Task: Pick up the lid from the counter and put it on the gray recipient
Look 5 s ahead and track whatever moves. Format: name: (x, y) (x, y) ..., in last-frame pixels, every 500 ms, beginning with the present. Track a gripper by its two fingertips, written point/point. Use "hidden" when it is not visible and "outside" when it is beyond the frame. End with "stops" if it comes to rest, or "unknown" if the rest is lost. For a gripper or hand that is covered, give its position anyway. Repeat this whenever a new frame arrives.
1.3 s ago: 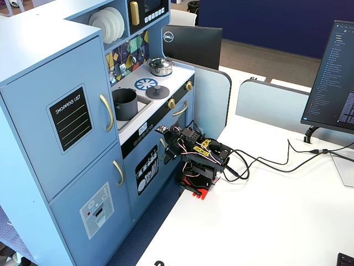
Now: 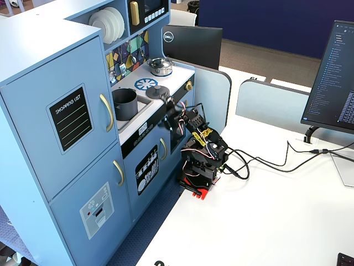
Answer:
gray lid with knob: (158, 92) (158, 92) (158, 92) (158, 92) (158, 92) (158, 91) (159, 90) (155, 82) (138, 77) (125, 85) (123, 93)
black robot gripper: (158, 126)/(160, 124) (160, 90)/(163, 89) (152, 94)/(164, 89) (151, 92)/(163, 88) (150, 90)/(162, 87) (153, 88)/(161, 86) (156, 86)/(160, 85) (152, 79)/(156, 78) (135, 74)/(138, 72) (121, 83)/(124, 80) (118, 90)/(121, 87)

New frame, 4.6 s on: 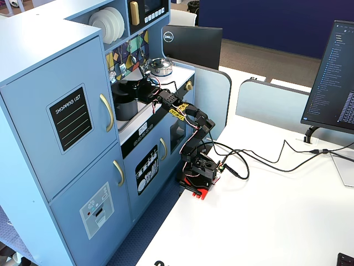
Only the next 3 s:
gray lid with knob: (123, 88) (123, 94) stops
black robot gripper: (119, 85)/(122, 82) (118, 91)/(121, 89) (118, 96)/(124, 90) (117, 98)/(129, 89) (149, 122)/(156, 115) (159, 150)/(162, 147) (163, 161)/(165, 159)

